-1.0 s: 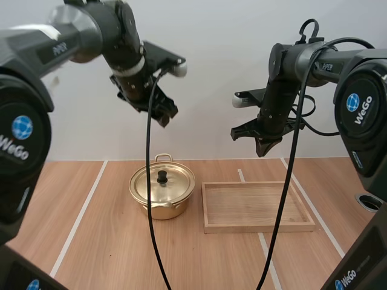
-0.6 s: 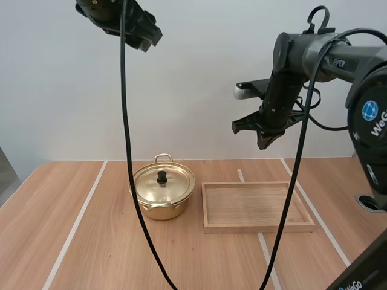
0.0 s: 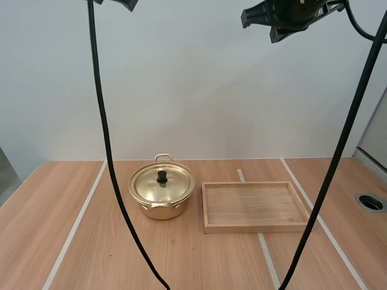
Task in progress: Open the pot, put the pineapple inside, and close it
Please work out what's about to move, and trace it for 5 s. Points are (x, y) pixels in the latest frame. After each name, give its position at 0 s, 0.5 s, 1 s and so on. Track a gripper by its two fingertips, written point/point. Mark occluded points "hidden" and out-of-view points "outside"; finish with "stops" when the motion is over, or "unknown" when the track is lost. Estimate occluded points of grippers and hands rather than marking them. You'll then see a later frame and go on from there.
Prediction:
robot's left gripper: outside outside outside outside (113, 92)/(113, 92) (113, 162)/(113, 162) (111, 198)/(111, 198) (93, 190)/(93, 190) (81, 162)/(81, 162) (98, 148)/(98, 148) (87, 162)/(87, 162)
robot's right gripper: (274, 34)/(274, 34) outside outside outside (281, 56)/(281, 56) (277, 111)/(277, 111) (274, 146)/(274, 146) (274, 149)/(274, 149) (283, 128)/(283, 128) (287, 165)/(287, 165) (281, 181)/(281, 181)

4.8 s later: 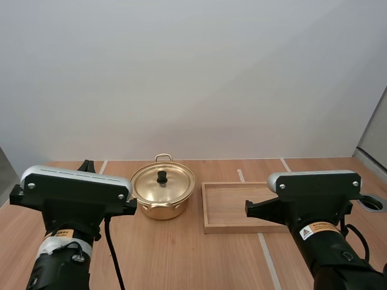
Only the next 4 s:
robot's left gripper: (89, 165)/(89, 165) (86, 161)/(86, 161) (126, 189)/(126, 189) (139, 204)/(139, 204) (120, 201)/(120, 201) (111, 208)/(111, 208) stops
robot's right gripper: (281, 180)/(281, 180) (283, 182)/(283, 182) (283, 194)/(283, 194) (281, 200)/(281, 200) (281, 200)/(281, 200) (281, 200)/(281, 200) (281, 200)/(281, 200) (278, 213)/(278, 213) (279, 211)/(279, 211)

